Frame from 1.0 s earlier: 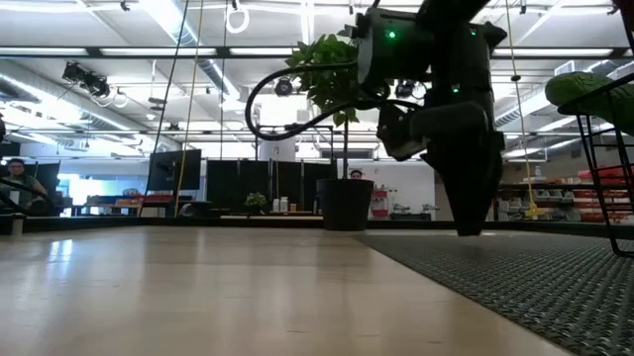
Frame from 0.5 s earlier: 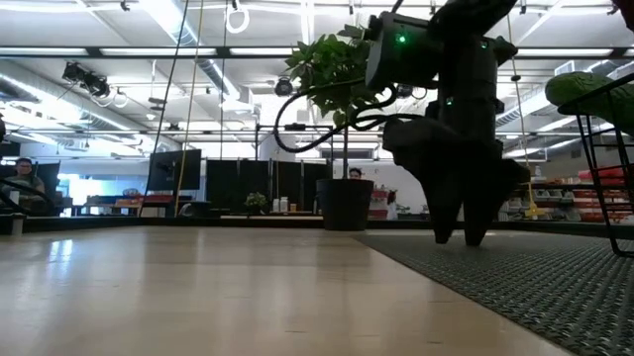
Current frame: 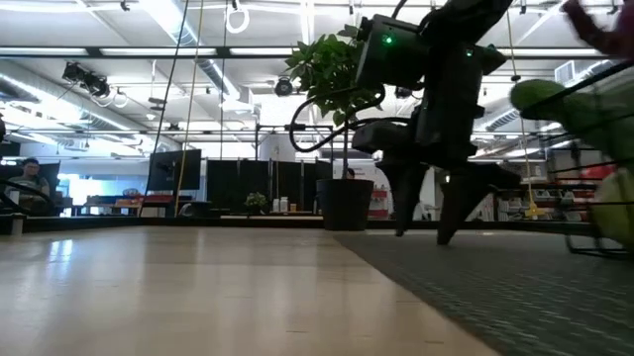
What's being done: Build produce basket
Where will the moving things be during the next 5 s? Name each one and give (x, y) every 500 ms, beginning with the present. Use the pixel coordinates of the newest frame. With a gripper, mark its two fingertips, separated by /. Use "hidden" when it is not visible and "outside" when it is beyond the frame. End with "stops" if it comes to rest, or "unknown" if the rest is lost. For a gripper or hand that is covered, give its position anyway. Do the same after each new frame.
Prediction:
gray woven placemat: (518, 271) (510, 272) (504, 273) (504, 273) (511, 272) (518, 271) stops
green cucumber: (582, 119) (578, 124) (575, 129) (575, 129) (582, 114) (590, 104) stops
purple-red vegetable: (612, 30) (605, 33) (599, 36) (599, 36) (610, 26) (621, 16) stops
robot's left gripper: outside outside outside outside outside outside outside (196, 13)/(196, 12) (165, 15)/(165, 15) (158, 33)/(158, 33) (164, 59)/(164, 59)
robot's right gripper: (406, 245)/(444, 253) (390, 221)/(423, 228) (415, 204)/(438, 203) (460, 239)/(484, 234) (469, 248)/(495, 243) (461, 203)/(486, 205) (463, 144)/(485, 153) (479, 108)/(491, 121) (453, 70)/(454, 70) (451, 37)/(451, 37) (457, 33)/(457, 33)

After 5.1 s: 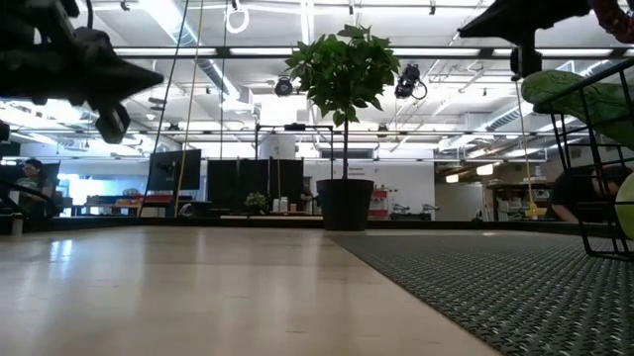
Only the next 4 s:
robot's left gripper: (164, 75)/(164, 74) (166, 92)/(166, 91) stops
robot's right gripper: (459, 33)/(459, 33) (471, 67)/(471, 67) (485, 106)/(485, 107) stops

